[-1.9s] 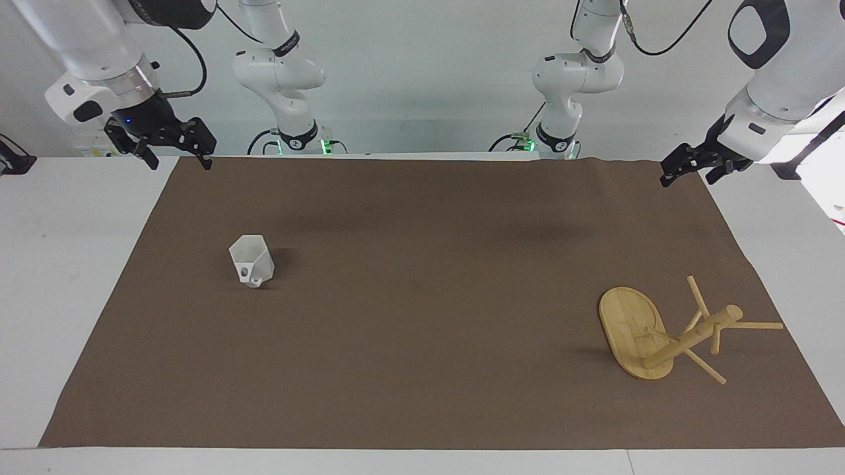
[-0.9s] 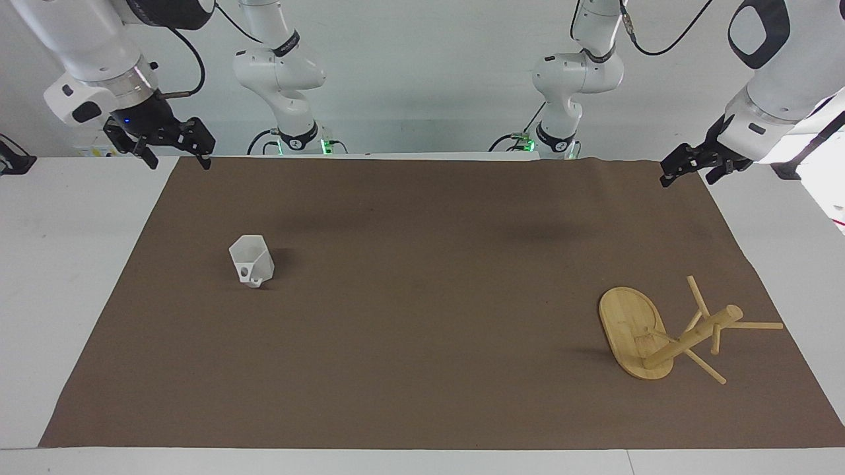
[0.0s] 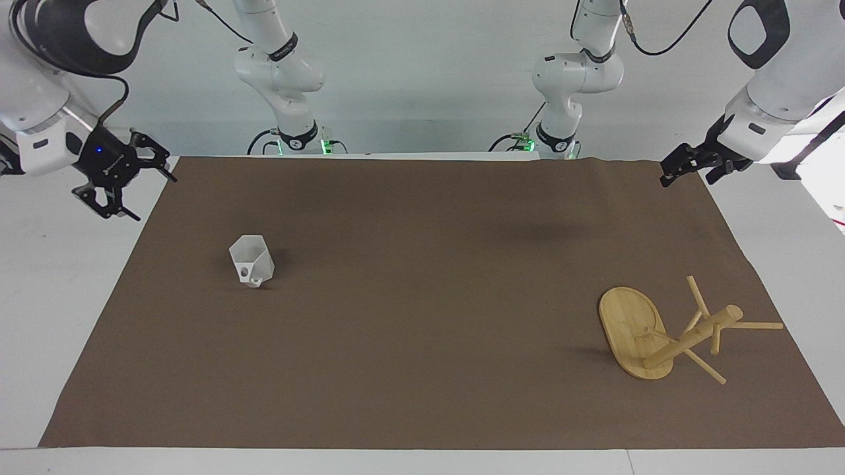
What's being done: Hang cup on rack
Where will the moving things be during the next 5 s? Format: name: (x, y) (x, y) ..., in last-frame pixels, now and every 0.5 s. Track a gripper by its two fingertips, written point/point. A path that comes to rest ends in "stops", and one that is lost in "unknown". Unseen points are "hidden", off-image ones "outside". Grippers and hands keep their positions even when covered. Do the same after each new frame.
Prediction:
robot's right gripper: (139, 217)/(172, 182) (168, 259)/(181, 220) (200, 270)/(205, 236) (224, 273)/(228, 243) (235, 274)/(239, 244) (253, 274)/(256, 245) (252, 277)/(258, 248) (262, 279)/(267, 250) (266, 276)/(270, 248) (270, 274)/(274, 247) (283, 271)/(284, 248)

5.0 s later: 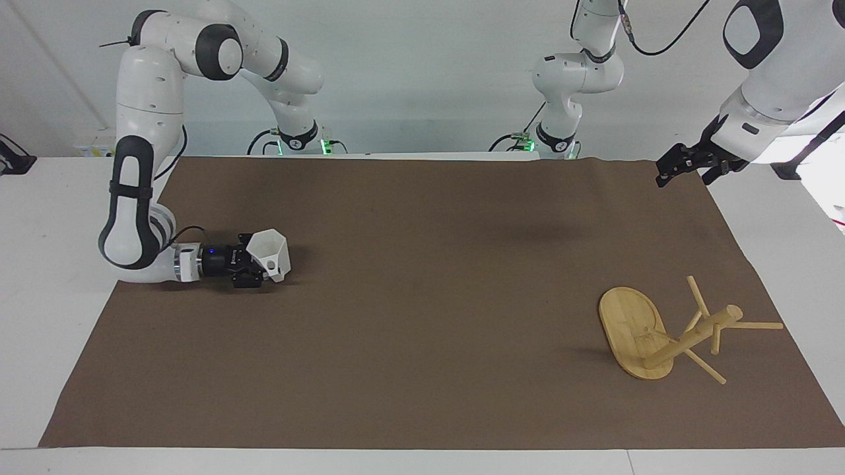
white faceted cup: (268, 255) (351, 264) (428, 264) (468, 247) (483, 248) (484, 248) (486, 247) (489, 250) (500, 265) (539, 268) (603, 309)
robot's left gripper: (662, 183)/(705, 180) (658, 190)/(700, 185) (565, 209)/(603, 197) (507, 225)/(540, 208) (498, 232)/(528, 211) (492, 235)/(519, 216) (498, 231)/(499, 229) (497, 231)/(499, 230) (508, 245)/(509, 244) (551, 247)/(551, 246) (604, 284)/(605, 283)
robot's right gripper: (284, 271)/(286, 247) (362, 284)/(362, 256) (441, 284)/(441, 254) (478, 268)/(477, 238) (490, 268)/(491, 240) (491, 268)/(492, 240) (493, 267)/(495, 238) (493, 267)/(494, 239) (472, 278)/(475, 242) (393, 287)/(393, 251) (301, 264)/(302, 225)

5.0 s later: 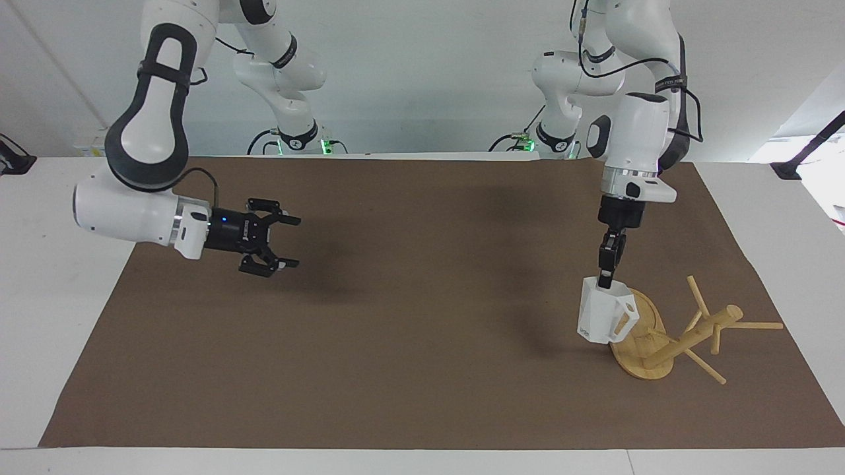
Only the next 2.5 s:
white faceted cup: (606, 311) (622, 330) (627, 331) (634, 330) (642, 335) (648, 350)
robot's left gripper: (606, 287)/(606, 286) (622, 306)/(622, 305) (623, 306)/(623, 305) (631, 306)/(631, 306) (641, 305)/(641, 305) (640, 302)/(646, 289)
robot's right gripper: (297, 261)/(299, 223) (227, 235)/(245, 195) (174, 206)/(210, 175) (163, 183)/(210, 171) (155, 157)/(202, 156) (162, 159)/(208, 160)

